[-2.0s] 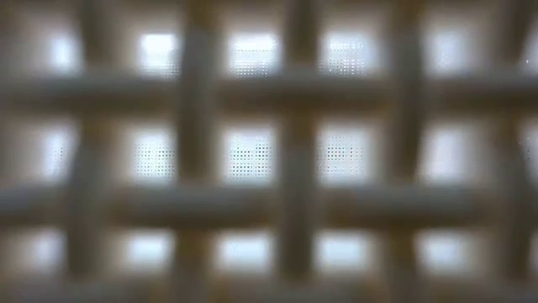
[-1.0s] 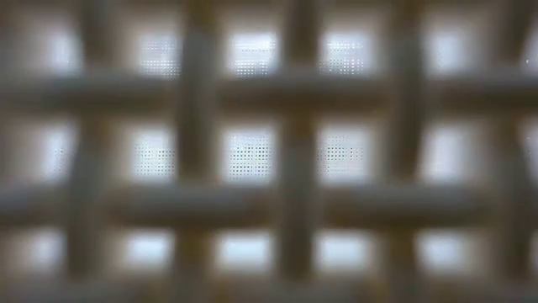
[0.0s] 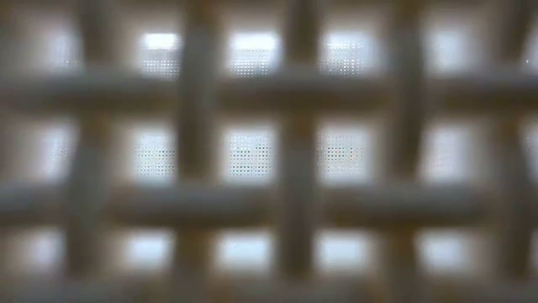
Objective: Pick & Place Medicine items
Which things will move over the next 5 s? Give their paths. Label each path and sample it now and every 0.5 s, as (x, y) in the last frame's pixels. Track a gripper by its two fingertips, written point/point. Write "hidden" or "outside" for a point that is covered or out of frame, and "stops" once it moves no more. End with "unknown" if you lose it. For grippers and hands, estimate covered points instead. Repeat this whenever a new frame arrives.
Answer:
striped packet with diamond pattern: hidden (195, 35) (192, 80) (195, 121) (199, 147) (200, 155) stops
black gripper: outside outside (91, 74)/(109, 67) (92, 92)/(116, 79) (86, 109)/(141, 81) (84, 87)/(158, 55) outside outside outside outside outside

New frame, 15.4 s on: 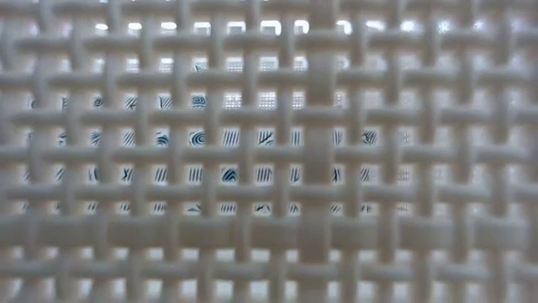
teal patterned packet: hidden hidden hidden (262, 65) (250, 81) (237, 98) (237, 98) (237, 98) (237, 98) (243, 98) (273, 98)

